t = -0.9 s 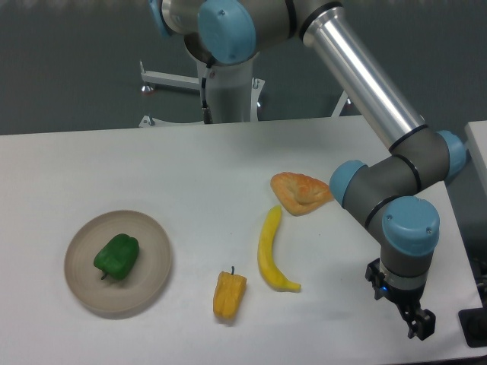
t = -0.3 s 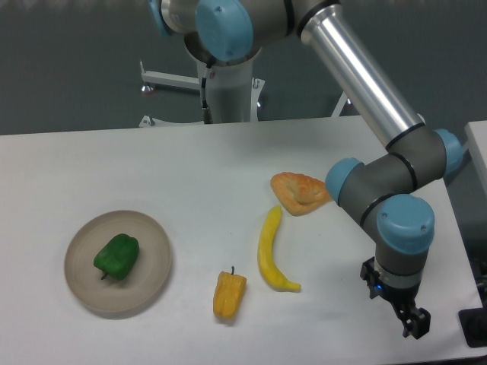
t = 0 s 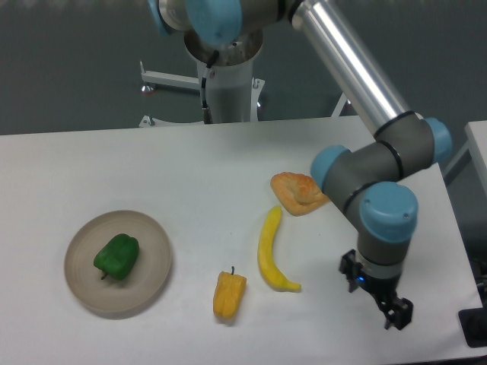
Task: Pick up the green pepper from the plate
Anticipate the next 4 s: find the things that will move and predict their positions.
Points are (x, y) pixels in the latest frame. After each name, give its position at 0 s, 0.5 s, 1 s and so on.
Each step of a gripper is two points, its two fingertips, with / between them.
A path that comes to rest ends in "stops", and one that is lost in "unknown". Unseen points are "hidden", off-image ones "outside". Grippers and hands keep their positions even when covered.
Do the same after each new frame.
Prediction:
green pepper: (116, 256) (116, 256) (116, 256) (116, 256) (116, 256) (116, 256) (112, 256) (125, 256) (210, 247)
gripper: (390, 326)/(357, 291) (320, 296)/(279, 272) (226, 258)/(183, 243) (173, 245)/(131, 231) (144, 248)/(105, 233) (132, 255)/(94, 238) (124, 255)/(106, 247) (124, 256)/(111, 250) (215, 245)/(202, 237)

